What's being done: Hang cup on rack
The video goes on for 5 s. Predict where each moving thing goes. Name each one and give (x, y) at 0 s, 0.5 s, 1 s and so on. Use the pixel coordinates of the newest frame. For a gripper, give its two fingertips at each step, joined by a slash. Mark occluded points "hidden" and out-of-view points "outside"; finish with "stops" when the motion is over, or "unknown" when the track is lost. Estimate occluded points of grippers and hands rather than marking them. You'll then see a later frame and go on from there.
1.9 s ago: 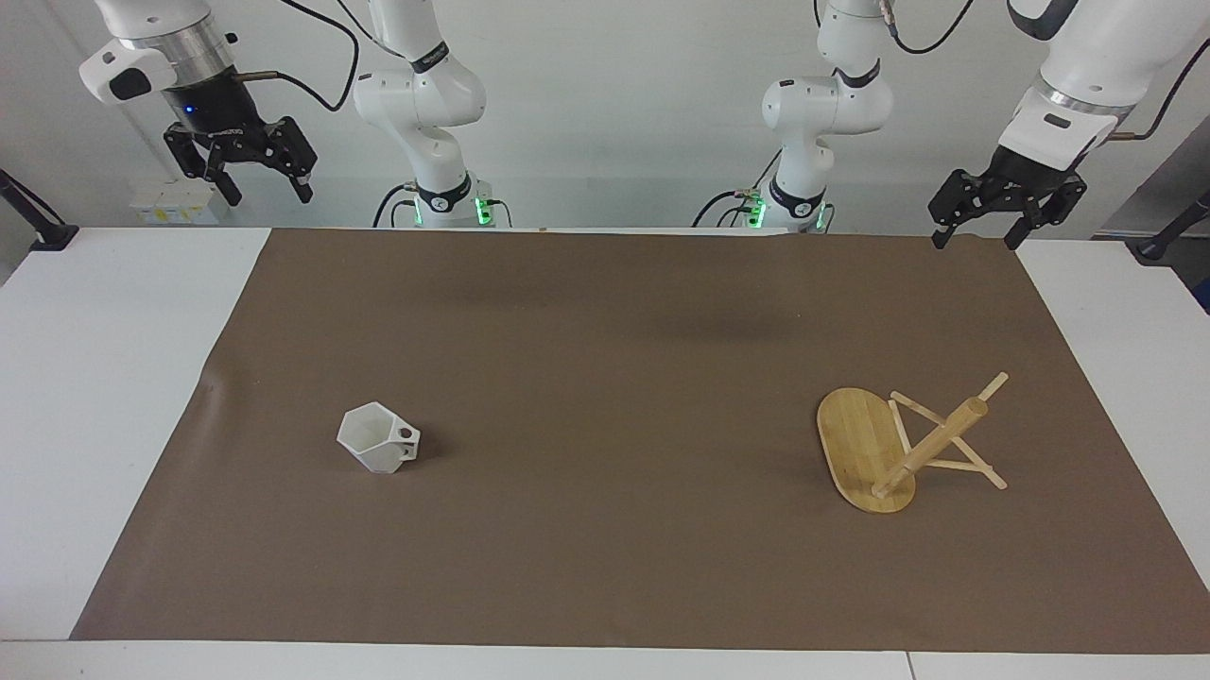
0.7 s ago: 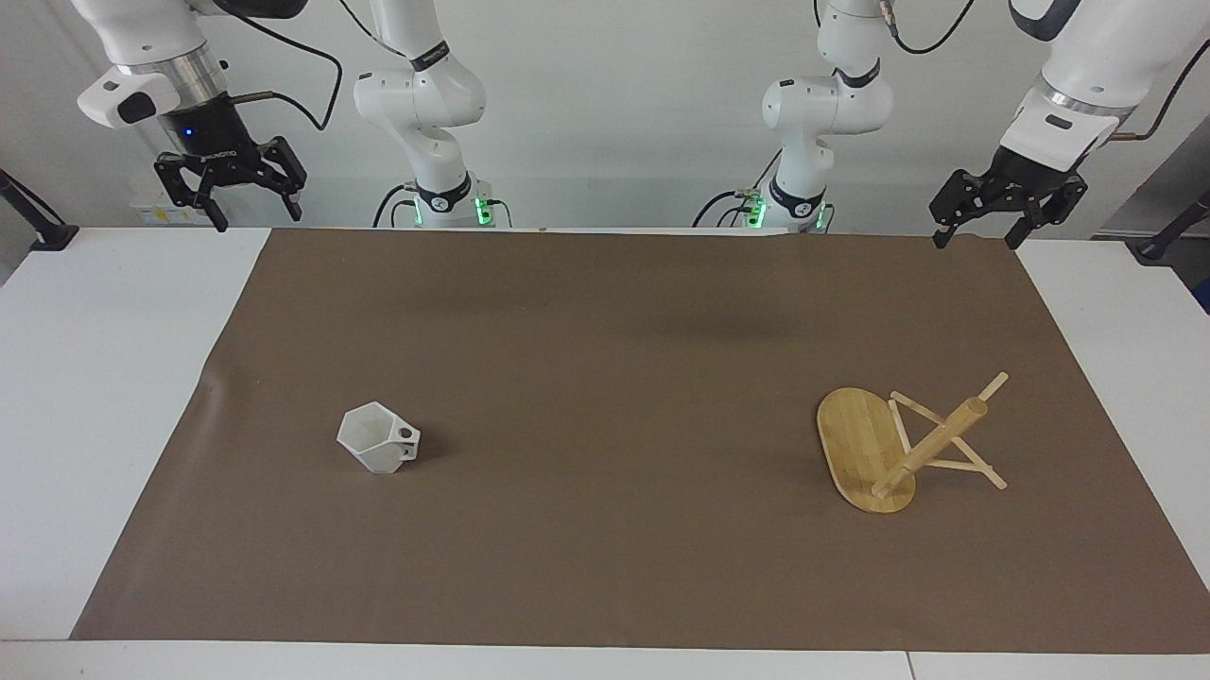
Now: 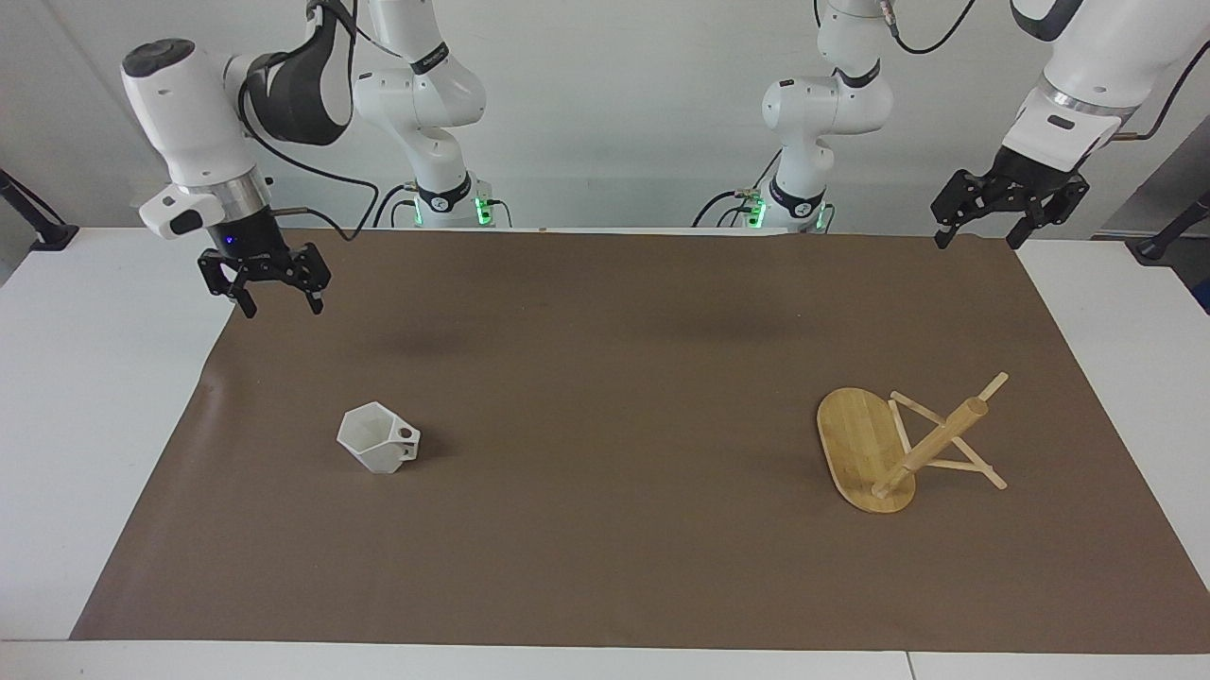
white hexagonal cup: (378, 438) (378, 438) (378, 438) (378, 438) (378, 438) (367, 438) (392, 418) (487, 374) (634, 311) (730, 261) (766, 244)
robot's left gripper: (945, 242)/(1012, 242) (945, 242)/(1012, 241) (945, 242)/(1012, 241) (945, 242)/(1012, 241) (945, 242)/(1013, 241) (946, 242)/(1014, 241) (948, 242)/(1016, 241) (948, 242)/(1016, 241) (949, 245)/(1017, 248) (901, 246)/(967, 275) (857, 236)/(906, 281)
robot's right gripper: (255, 314)/(317, 310) (281, 388)/(339, 387) (292, 415)/(350, 414) (300, 430)/(357, 432) (310, 437)/(352, 438) (334, 440)/(336, 440) (359, 424)/(361, 424) (454, 387)/(456, 386) (597, 333)/(599, 331) (701, 284)/(703, 282) (739, 266)/(741, 264)

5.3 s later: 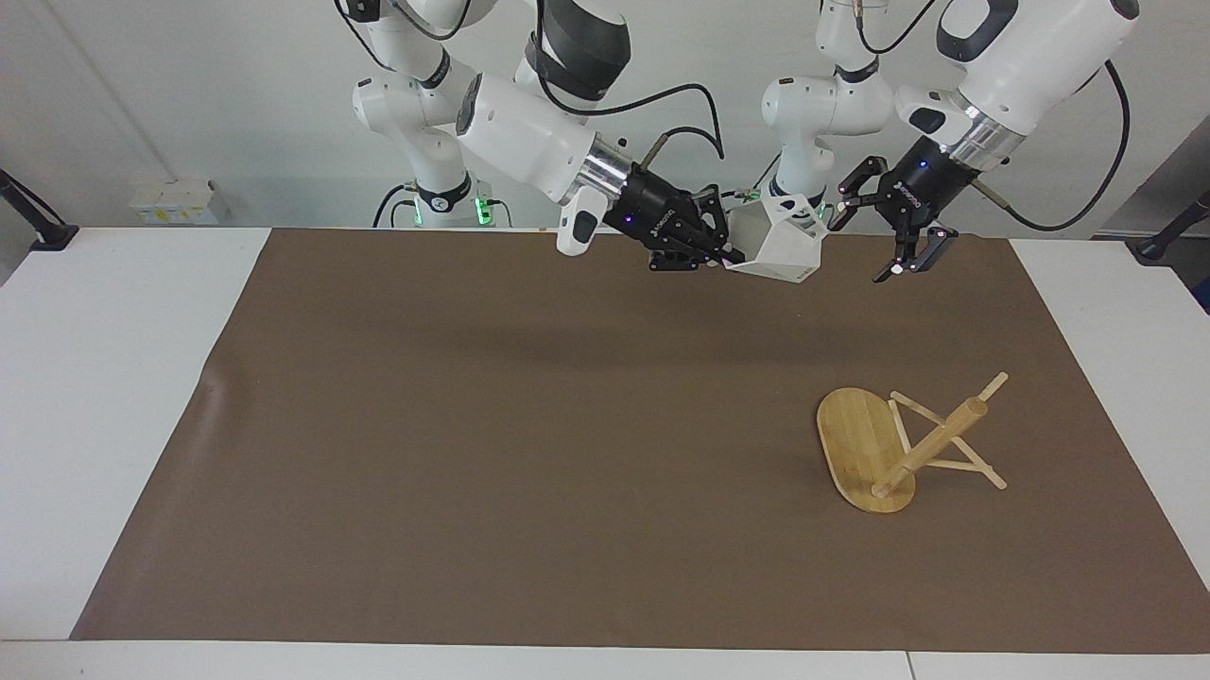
white hexagonal cup: (775, 240) (777, 240) (777, 240) (777, 240) (777, 240) (777, 240) (775, 243) (782, 269) (801, 318) (815, 368) (837, 396)
robot's left gripper: (836, 231)/(877, 278) (796, 229)/(831, 280) (787, 233)/(822, 284) (776, 232)/(809, 283) (776, 244)/(800, 282) (774, 245)/(798, 282) (774, 245)/(798, 282) (782, 267)/(812, 303) (801, 294)/(841, 323) (802, 351)/(843, 375) (814, 372)/(856, 392)
robot's right gripper: (740, 265)/(742, 263) (742, 265)/(744, 263) (742, 265)/(744, 263) (742, 265)/(744, 263) (742, 266)/(744, 264) (734, 273)/(743, 265) (706, 288)/(753, 248) (664, 305)/(713, 265) (496, 335)/(555, 311) (348, 338)/(413, 335) (271, 331)/(339, 337)

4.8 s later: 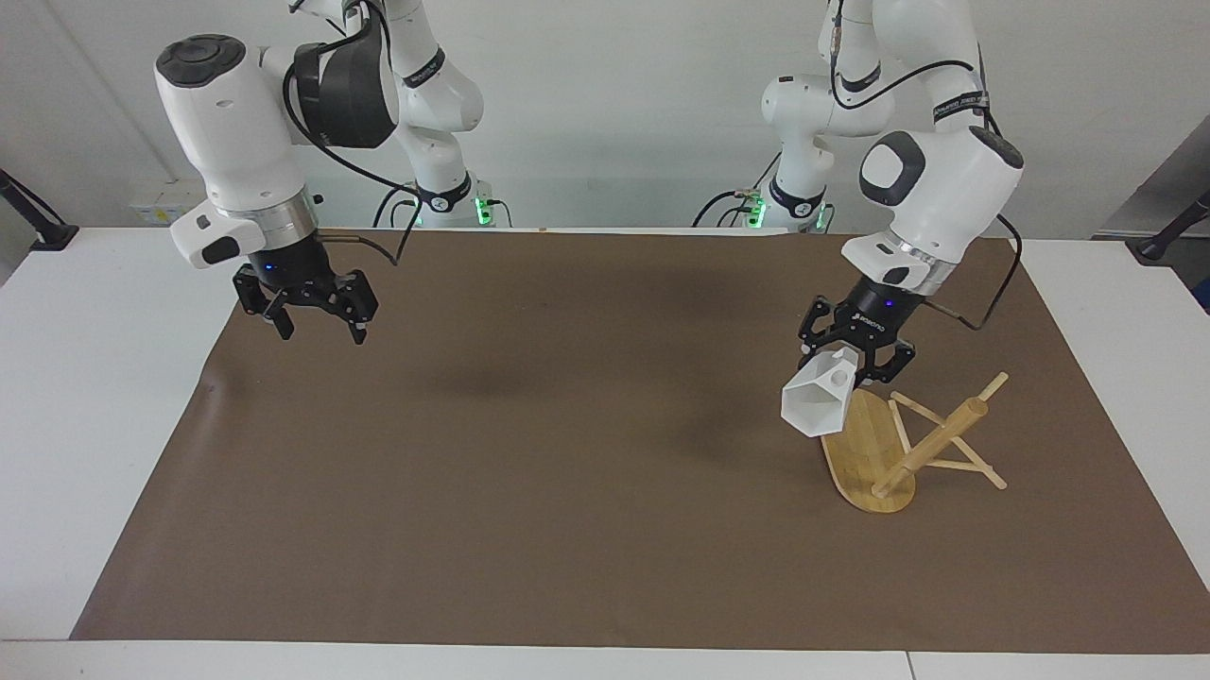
white hexagonal cup: (821, 393) (857, 401) (877, 417) (888, 424) (890, 427) (885, 430) (891, 436) (899, 433) stops
robot's left gripper: (806, 370)/(847, 392) (829, 378)/(871, 394) (843, 397)/(883, 408) (849, 403)/(884, 409) (848, 406)/(875, 407) (847, 407)/(871, 407) (846, 403)/(877, 402) (860, 380)/(902, 381) (876, 346)/(931, 348) (894, 312)/(955, 312) (909, 253)/(976, 262)
robot's right gripper: (289, 335)/(356, 339) (267, 318)/(335, 325) (260, 280)/(329, 288) (225, 269)/(291, 281) (217, 267)/(283, 279) (211, 265)/(278, 274) (214, 265)/(281, 274) (214, 265)/(281, 274) (234, 269)/(297, 273) stops

